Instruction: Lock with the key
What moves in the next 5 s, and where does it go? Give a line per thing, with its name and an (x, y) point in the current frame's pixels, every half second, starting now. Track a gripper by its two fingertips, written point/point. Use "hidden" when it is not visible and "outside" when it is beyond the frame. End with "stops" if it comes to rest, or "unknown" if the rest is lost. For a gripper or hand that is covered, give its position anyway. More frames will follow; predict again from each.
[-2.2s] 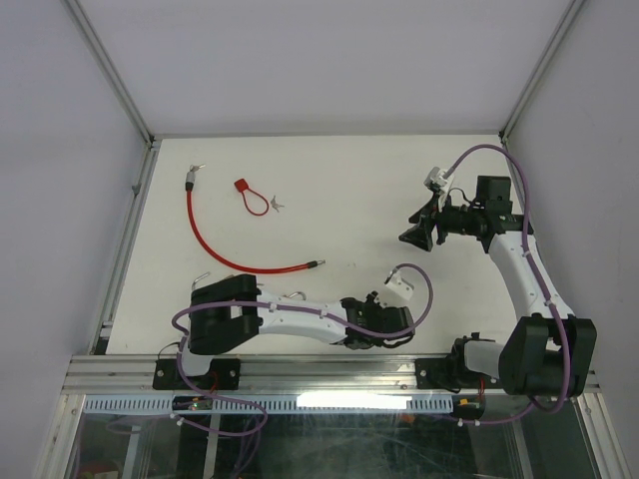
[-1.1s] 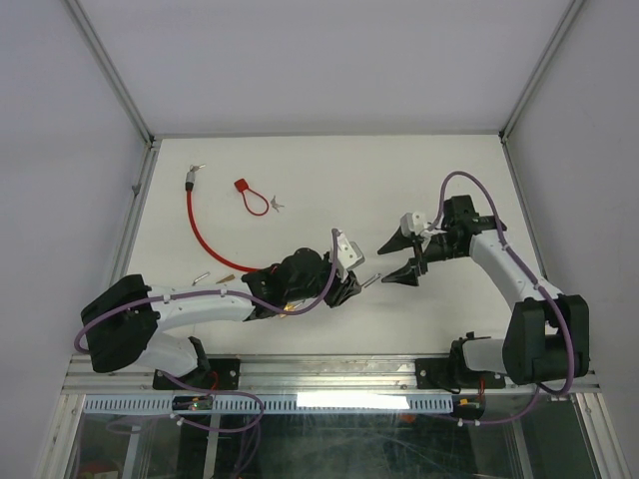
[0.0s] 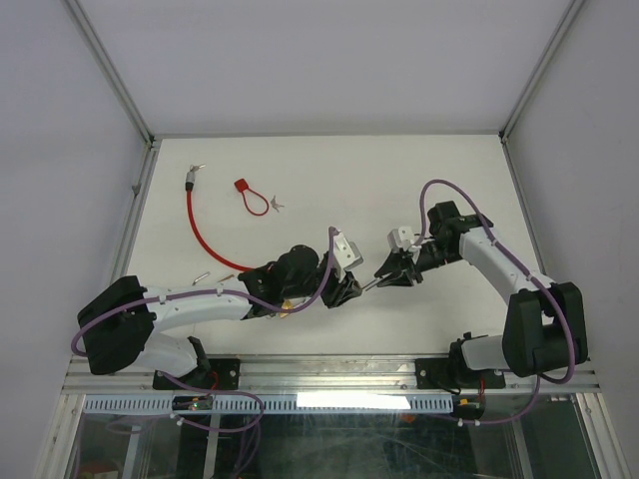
small long-shackle brass padlock: (368, 286) (364, 279) (360, 271) (358, 267) (358, 267) (359, 268) (361, 269) (361, 271) (358, 274) (352, 283) (347, 282)
pair of small silver keys: hidden hidden (340, 277) (339, 278) (338, 279) (339, 281) (341, 286) (341, 290) (338, 293) (335, 297) (333, 296)
robot's left gripper: (355, 282)/(360, 291) (355, 281)/(359, 290) (344, 265)/(359, 289) (324, 260)/(343, 290) (337, 261)/(348, 292) (347, 261)/(354, 279) (355, 270)/(356, 275) (357, 273)/(358, 277) (355, 276)/(355, 280) (350, 283)/(350, 287) (343, 286)/(344, 289)
robot's right gripper: (377, 284)/(374, 277) (375, 280)/(375, 280) (373, 267)/(373, 267) (372, 264)/(372, 263) (371, 263)/(371, 263) (371, 264)/(371, 263) (372, 265)/(372, 264) (372, 265)/(372, 265) (367, 270)/(367, 270) (356, 279)/(356, 278) (349, 280)/(348, 280)

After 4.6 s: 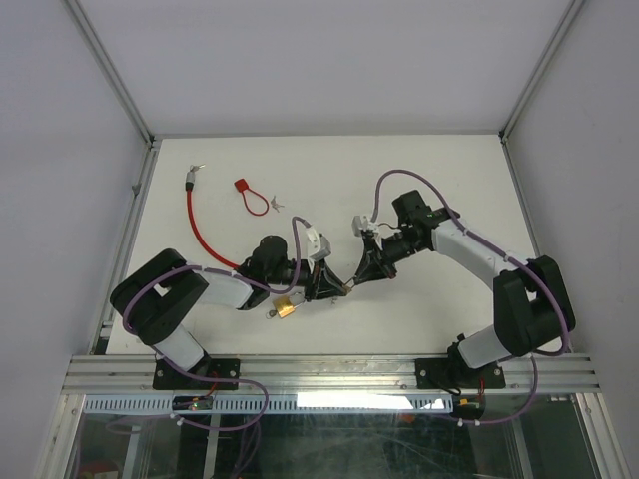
small long-shackle brass padlock: (349, 285) (345, 280) (356, 274) (360, 268) stops
pair of small silver keys: (334, 298) (332, 295) (343, 287) (345, 282) stops
robot's left gripper: (347, 287)/(348, 291) (343, 283)/(344, 286) (336, 257)/(342, 274) (321, 257)/(331, 284) (316, 265)/(325, 283) (318, 259)/(329, 272) (332, 267)/(349, 280) (340, 271)/(351, 279) (343, 271)/(350, 277) (348, 271)/(352, 277) (351, 277)/(353, 282)
robot's right gripper: (353, 282)/(353, 282) (350, 276)/(350, 276) (364, 268)/(364, 267) (369, 262)/(369, 262) stops

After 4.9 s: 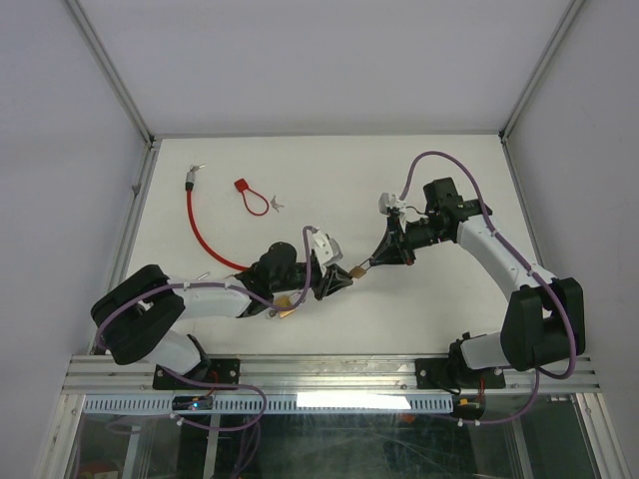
small long-shackle brass padlock: (361, 268) (361, 268) (361, 268) (361, 268) (360, 267) (370, 258) (364, 247) (341, 209) (314, 200) (317, 201) (319, 202)
pair of small silver keys: (347, 281) (347, 282) (346, 286) (345, 284) (345, 281) (333, 280) (318, 239) (309, 197) stops
robot's left gripper: (351, 277)/(352, 281) (352, 277)/(353, 282) (352, 277)/(354, 280) (352, 274)/(354, 279) (350, 275)/(351, 276) (335, 278)/(336, 279) (319, 228)/(319, 229) (309, 186)/(310, 185) (302, 191)/(306, 188) (267, 175)/(281, 172) (251, 222)/(275, 222)
robot's right gripper: (370, 262)/(370, 261) (370, 262)/(370, 261) (370, 262)/(370, 261) (370, 262)/(370, 261) (369, 261)/(369, 261) (379, 253)/(379, 252) (375, 246)/(375, 245) (345, 204)/(345, 204) (318, 193)/(323, 193) (332, 191)/(343, 182) (360, 241)/(363, 222)

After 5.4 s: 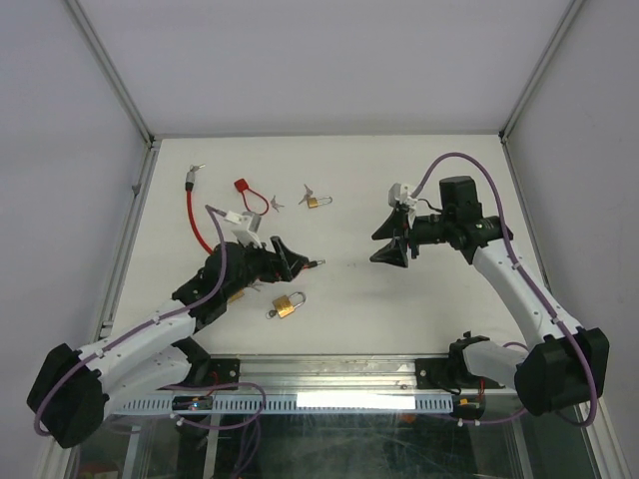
medium brass padlock with key: (288, 304) (288, 304) (288, 304) (299, 304) (304, 304) (308, 303) (309, 304) (314, 304) (346, 300) (355, 307) (355, 304)
robot's left gripper: (283, 257)/(306, 258) (279, 288)/(310, 298) (269, 299)/(298, 308) (285, 306)/(306, 314) (293, 296)/(318, 307) (294, 300)/(315, 310) (296, 302)/(314, 311) (308, 304)/(321, 312) (344, 296)/(351, 306) (355, 307)/(358, 317) (354, 297)/(357, 307)
robot's right gripper: (370, 258)/(372, 238) (370, 258)/(371, 239) (370, 259)/(371, 239) (370, 260)/(371, 240) (370, 260)/(371, 241) (370, 260)/(371, 241) (370, 261)/(371, 241) (371, 264)/(370, 242) (380, 294)/(371, 267) (375, 298)/(367, 278) (373, 303)/(365, 287)

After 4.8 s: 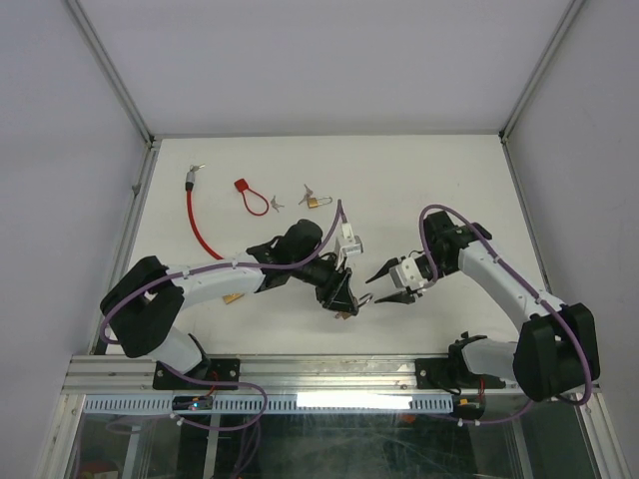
medium brass padlock with key: (354, 305) (356, 301) (358, 300) (360, 298) (358, 291) (355, 281) (354, 278) (354, 277) (354, 277) (353, 280) (350, 284)
robot's left gripper: (354, 301)/(357, 311) (356, 298)/(358, 308) (358, 298)/(360, 307) (356, 296)/(358, 306) (336, 269)/(345, 289) (316, 263)/(327, 298) (334, 268)/(345, 292) (348, 273)/(353, 286) (352, 279)/(354, 284) (351, 281)/(353, 286) (348, 286)/(350, 291)
robot's right gripper: (374, 302)/(366, 284) (370, 301)/(364, 289) (368, 298)/(365, 293) (367, 297)/(367, 296) (369, 285)/(369, 285) (367, 274)/(367, 274) (366, 273)/(366, 273) (366, 274)/(365, 273) (365, 274)/(365, 273) (362, 276)/(362, 276) (354, 283)/(354, 283)

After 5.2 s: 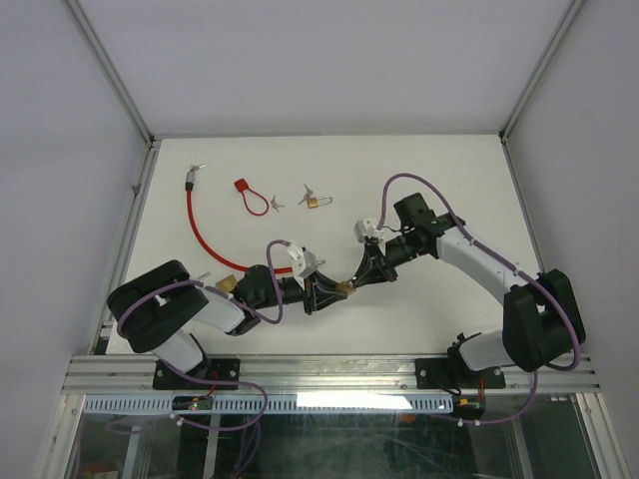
medium brass padlock with key: (348, 285) (337, 297) (328, 302) (320, 303) (317, 303) (315, 302) (317, 296) (324, 285) (328, 279) (332, 273) (332, 273)
robot's left gripper: (346, 288)/(348, 293) (336, 300)/(338, 304) (327, 304)/(329, 308) (318, 305)/(320, 309) (317, 304)/(319, 308) (312, 303)/(314, 307) (314, 296)/(315, 301) (322, 276)/(324, 281) (325, 275)/(327, 279) stops
robot's right gripper: (351, 285)/(351, 284) (338, 297)/(338, 296) (325, 300)/(325, 300) (315, 302)/(315, 302) (316, 304)/(316, 303) (315, 301)/(315, 301) (321, 294)/(321, 293) (335, 284)/(335, 280) (346, 273)/(346, 264) (342, 275)/(342, 269) (339, 270)/(339, 268)

